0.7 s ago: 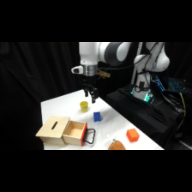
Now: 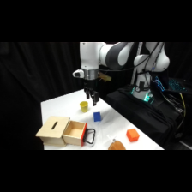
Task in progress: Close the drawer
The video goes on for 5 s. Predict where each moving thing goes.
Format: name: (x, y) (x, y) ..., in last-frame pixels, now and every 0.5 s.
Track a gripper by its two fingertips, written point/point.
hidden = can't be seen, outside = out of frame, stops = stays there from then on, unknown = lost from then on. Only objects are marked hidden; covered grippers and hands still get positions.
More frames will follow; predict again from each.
wooden drawer with red front and black handle: (76, 133) (76, 133) (76, 133) (76, 133) (76, 133) (76, 133) (75, 133) (72, 133) (69, 132) (65, 132) (61, 132)
black robot gripper: (95, 105)/(88, 98) (96, 112)/(90, 105) (98, 120)/(92, 112) (100, 126)/(94, 118) (98, 130)/(95, 123) (95, 132)/(94, 130) (89, 130)/(89, 129) (86, 129)/(86, 128) (83, 129)/(83, 127) (77, 129)/(77, 127) (73, 131)/(72, 129)

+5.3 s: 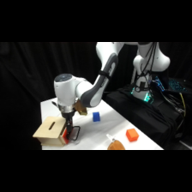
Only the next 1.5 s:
black robot gripper: (70, 132)/(69, 130) (68, 131)/(68, 129) (67, 130)/(67, 128) (62, 126)/(62, 124)

